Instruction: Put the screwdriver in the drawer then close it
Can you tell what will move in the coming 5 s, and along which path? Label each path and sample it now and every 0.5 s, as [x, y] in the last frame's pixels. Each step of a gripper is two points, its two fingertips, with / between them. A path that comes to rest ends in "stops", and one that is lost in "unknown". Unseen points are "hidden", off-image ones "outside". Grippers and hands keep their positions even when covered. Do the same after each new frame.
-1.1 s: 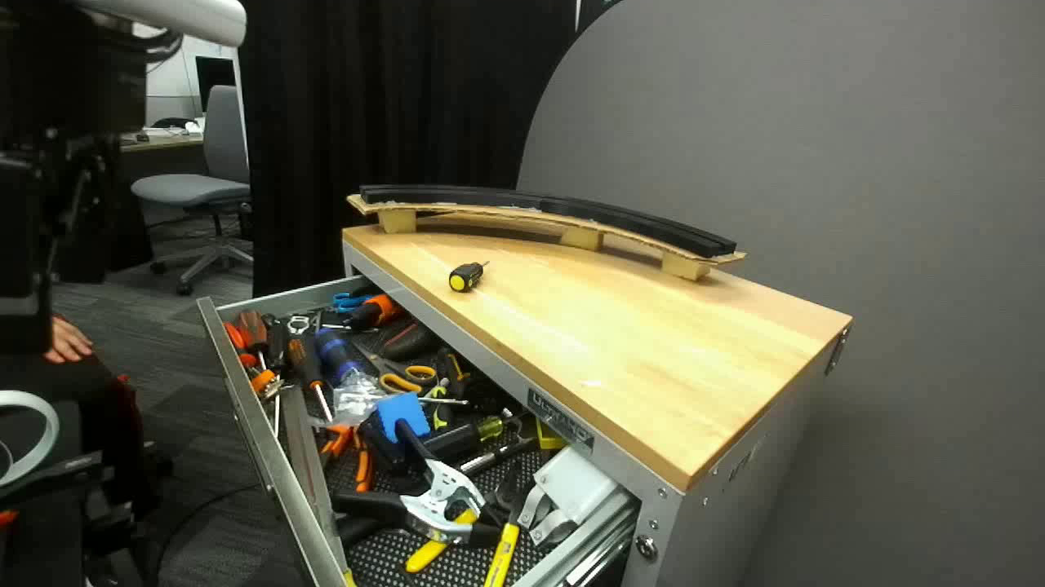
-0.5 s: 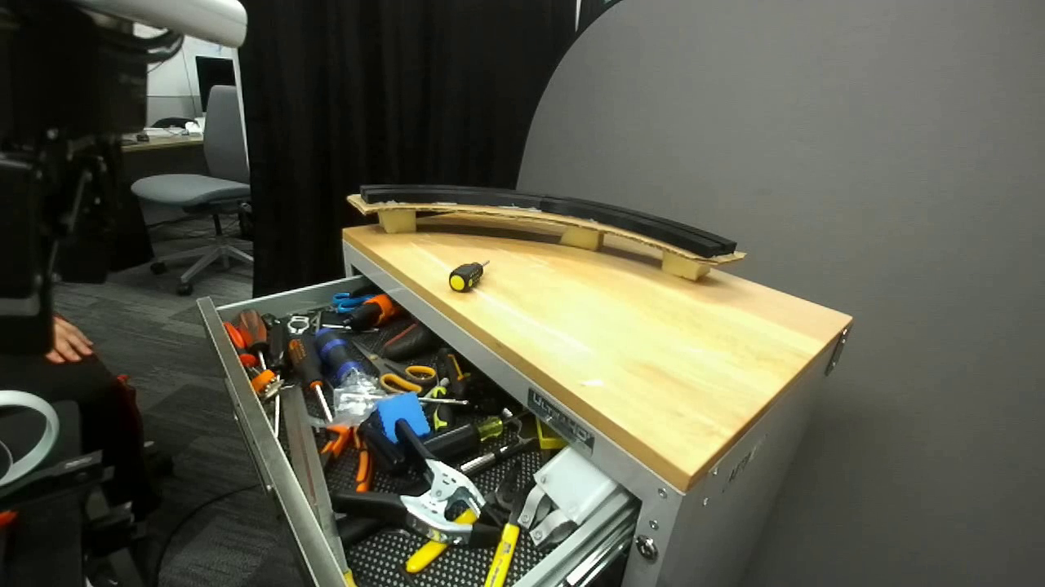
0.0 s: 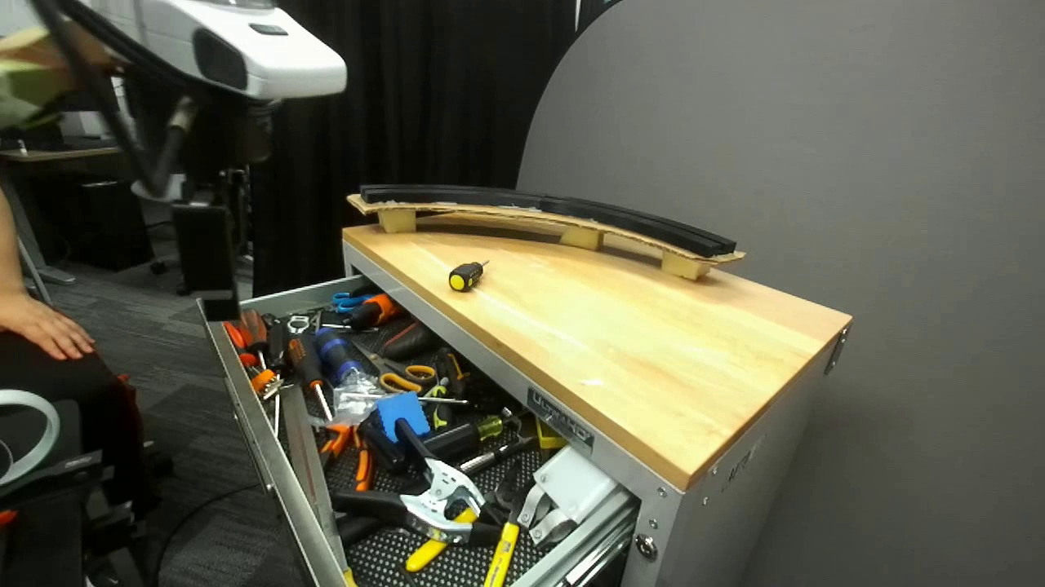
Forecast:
stubby black and yellow screwdriver: [467, 277] [467, 277] [467, 277] [467, 277] [465, 283] [464, 288] [379, 346] [299, 399] [305, 396] [325, 389] [371, 373]
metal tool drawer: [415, 442] [415, 442] [415, 442] [415, 442] [415, 442] [415, 442] [415, 442] [415, 442] [418, 441] [431, 438] [455, 434]
gripper: [225, 319]/[234, 260] [368, 297]/[341, 262] [466, 273]/[421, 263] [490, 274]/[447, 268] [490, 280]/[466, 277] [486, 289]/[470, 287] [384, 363]/[371, 355] [277, 406]/[258, 372] [194, 494]/[199, 441] [254, 432]/[254, 422] [305, 387]/[305, 386]

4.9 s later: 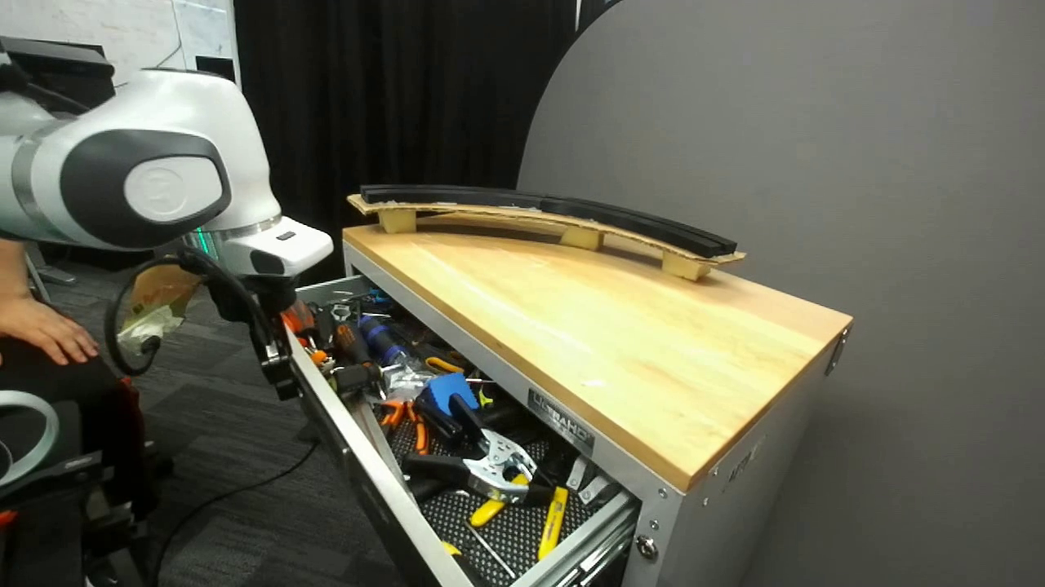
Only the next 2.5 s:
stubby black and yellow screwdriver: [354, 378] [411, 359] hidden hidden hidden hidden
metal tool drawer: [447, 435] [475, 428] [491, 419] stops
gripper: [289, 395]/[289, 395] [352, 360]/[352, 360] [390, 356]/[390, 356] [407, 357]/[406, 355] [396, 406]/[387, 384] unknown

